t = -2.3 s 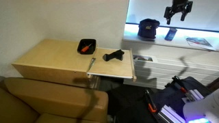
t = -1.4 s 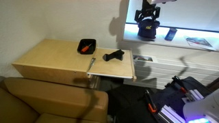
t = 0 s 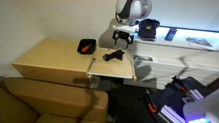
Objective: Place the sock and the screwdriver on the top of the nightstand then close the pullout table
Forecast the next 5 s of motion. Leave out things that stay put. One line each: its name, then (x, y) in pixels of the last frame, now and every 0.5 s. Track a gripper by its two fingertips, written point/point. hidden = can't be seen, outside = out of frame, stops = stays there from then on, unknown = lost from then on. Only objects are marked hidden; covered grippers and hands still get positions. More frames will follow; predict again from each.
black and grey sock: (114, 55) (113, 56) (112, 56) (112, 56) (106, 52) (93, 48) (82, 47) (74, 55) (71, 60) (70, 61) (68, 61)
gripper: (126, 48)/(116, 44) (118, 54)/(111, 49) (116, 56)/(111, 51) (116, 56)/(114, 54) (108, 50)/(108, 50) (90, 40)/(90, 40) (88, 41)/(87, 40) (71, 50)/(70, 49) (71, 57)/(71, 57) (70, 61)/(68, 61) (71, 58)/(63, 55)

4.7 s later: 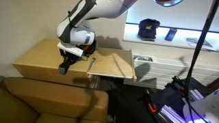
orange-handled screwdriver: (86, 48) (86, 48) (86, 48) (86, 48) (86, 48) (86, 48) (86, 48) (86, 48) (86, 48) (85, 47) (80, 44)
gripper: (70, 62)/(65, 61) (76, 50)/(64, 46) (86, 37)/(75, 33) (94, 43)/(85, 38) (94, 45)/(85, 41) (93, 48)/(84, 44) (91, 50)/(82, 46) (90, 52)/(83, 48) (88, 51)/(85, 49) (87, 48)/(84, 47) (80, 40)/(77, 38)

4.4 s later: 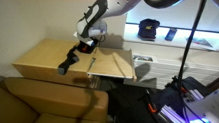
orange-handled screwdriver: (86, 47) (81, 45) (76, 42) (75, 46) (80, 59) (82, 64) stops
gripper: (87, 50)/(84, 48) (82, 42)/(79, 40) (73, 38)/(69, 36) (79, 48)/(74, 46) (83, 62)/(78, 61) (85, 69)/(81, 69) (84, 68)/(80, 68) (83, 68)/(77, 67) (87, 66)/(74, 65) (98, 61)/(85, 60) (123, 41)/(112, 38)

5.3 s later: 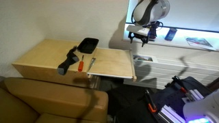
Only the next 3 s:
wooden pullout table: (112, 63) (112, 63) (112, 63) (112, 63) (105, 62) (90, 61) (79, 60)
gripper: (142, 46)/(131, 43) (146, 53)/(136, 50) (150, 65)/(141, 61) (145, 70)/(138, 65) (138, 71)/(130, 67) (124, 73)/(115, 70) (121, 66)/(111, 64)

